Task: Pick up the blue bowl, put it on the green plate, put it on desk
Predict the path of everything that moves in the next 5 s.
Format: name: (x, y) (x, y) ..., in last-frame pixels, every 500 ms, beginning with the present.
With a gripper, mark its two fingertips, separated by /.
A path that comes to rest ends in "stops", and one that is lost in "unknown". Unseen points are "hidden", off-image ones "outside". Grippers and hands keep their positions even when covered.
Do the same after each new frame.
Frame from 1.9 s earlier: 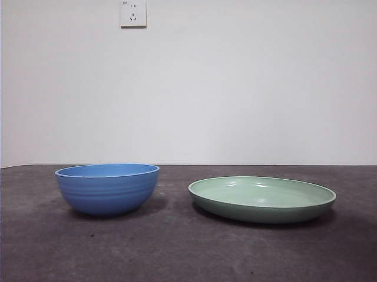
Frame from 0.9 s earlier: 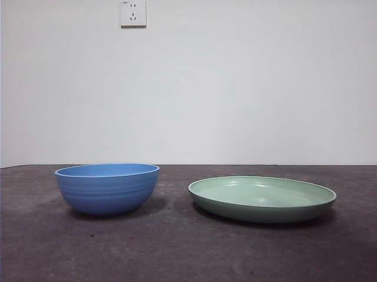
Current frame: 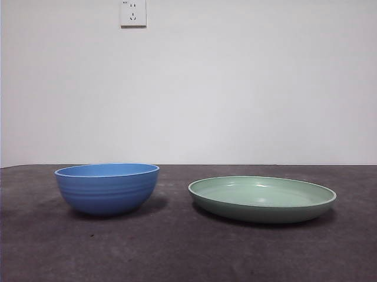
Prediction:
blue bowl: (107, 189) (107, 189) (107, 189) (107, 189) (107, 189) (107, 189) (107, 189) (107, 189) (108, 183) (135, 154) (197, 138)
left gripper: outside (1, 53)/(5, 47) (0, 52)/(14, 33) (0, 52)/(24, 24) (13, 65)/(49, 36) (35, 117)/(75, 102) (48, 167)/(88, 159) (55, 185)/(85, 181) (66, 176)/(75, 174) (92, 144)/(100, 144) (152, 134)/(160, 132)

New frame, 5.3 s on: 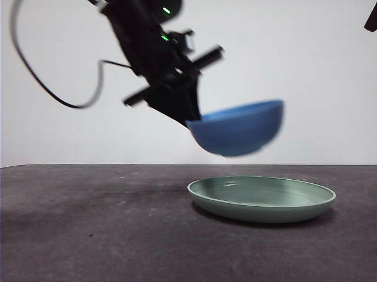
blue bowl: (236, 127) (250, 168) (254, 181) (254, 183) (254, 183) (254, 183) (254, 183) (254, 183) (254, 183) (252, 182) (241, 166)
green plate: (262, 199) (262, 199) (262, 199) (262, 199) (262, 199) (262, 199) (262, 199) (262, 199) (262, 199) (262, 200) (251, 184)
left gripper: (189, 128)/(197, 125) (205, 162)/(212, 161) (205, 176)/(219, 172) (196, 97)/(216, 88) (136, 24)/(155, 12) (100, 67)/(119, 44) (97, 75)/(115, 51) stops
right gripper: (368, 29)/(376, 51) (368, 29)/(376, 51) (368, 29)/(376, 51) (368, 30)/(376, 51) (369, 33)/(376, 54) (369, 33)/(376, 54) (367, 59)/(376, 78) (336, 135)/(358, 150) (317, 190)/(339, 198) (319, 192)/(330, 193) (306, 173)/(317, 174)

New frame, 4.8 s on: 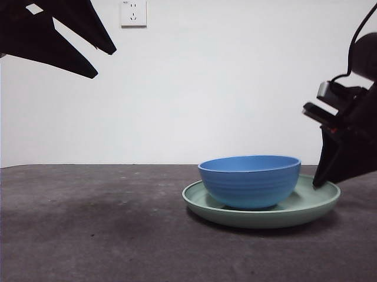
blue bowl: (250, 182) (223, 150) (175, 142) (168, 169) (165, 182) stops
green plate: (261, 200) (231, 168) (179, 160) (172, 187) (169, 198) stops
left gripper: (95, 76)/(114, 52) (95, 76)/(114, 52) (94, 76)/(113, 53) (92, 79)/(111, 55) (90, 80)/(109, 56) (89, 81)/(108, 58) (88, 82)/(107, 58) (88, 83)/(106, 59) (93, 75)/(100, 68) (93, 74)/(100, 67) (92, 69)/(100, 62)
right gripper: (316, 186)/(327, 187) (288, 159)/(298, 160) (240, 152)/(249, 152) (233, 177)/(240, 178) (234, 160)/(248, 166) (264, 81)/(280, 90) (312, 52)/(328, 69) (329, 43)/(343, 64) (333, 48)/(341, 55) stops

